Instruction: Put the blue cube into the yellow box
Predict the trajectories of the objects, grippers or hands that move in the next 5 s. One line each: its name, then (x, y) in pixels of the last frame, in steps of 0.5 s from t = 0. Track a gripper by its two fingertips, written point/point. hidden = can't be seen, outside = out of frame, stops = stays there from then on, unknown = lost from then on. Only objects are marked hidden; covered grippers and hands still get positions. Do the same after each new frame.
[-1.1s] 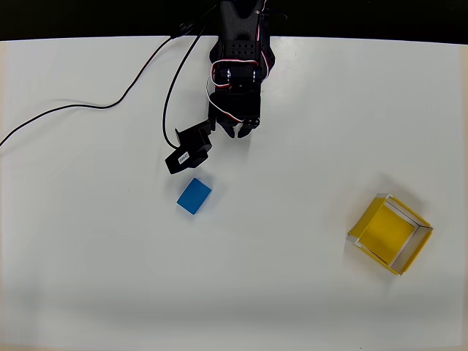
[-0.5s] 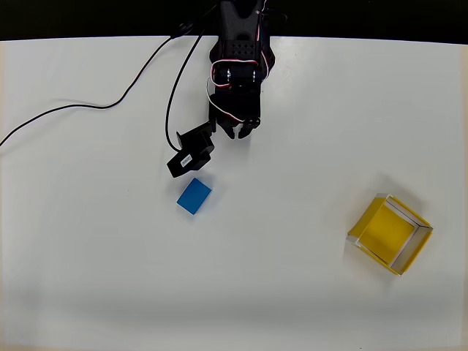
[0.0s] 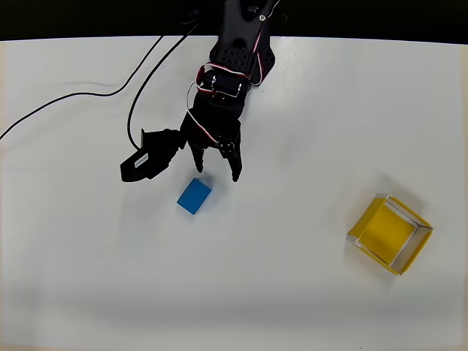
blue cube: (195, 196) (195, 196) (195, 196) (195, 196) (195, 196) (195, 196) (194, 197) (200, 226) (269, 258) (360, 269) (420, 262)
gripper: (202, 172)/(230, 181) (163, 186)/(193, 206) (167, 187)/(199, 211) (172, 190)/(203, 212) (176, 195)/(207, 216) (181, 194)/(207, 210) (187, 193)/(204, 201) (182, 222)/(201, 229) (253, 272)/(276, 269) (360, 296)/(380, 284) (428, 275)/(443, 260)

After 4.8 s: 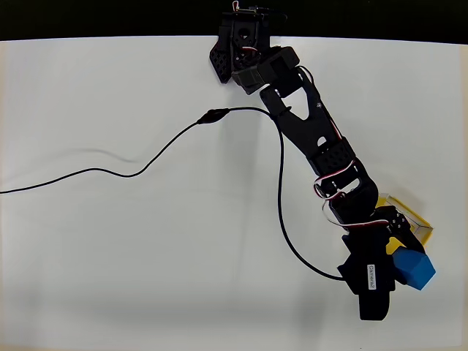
blue cube: (413, 268) (431, 252) (423, 252) (407, 241) (401, 241) (395, 242) stops
gripper: (408, 286)/(425, 272) (430, 269)/(444, 254) (422, 268)/(437, 253) (405, 255)/(419, 242) (398, 254)/(412, 240) (395, 254)/(415, 236) (394, 261)/(408, 248) (297, 273)/(305, 271) (221, 221)/(221, 221) (231, 185)/(231, 185) (232, 141)/(232, 141)

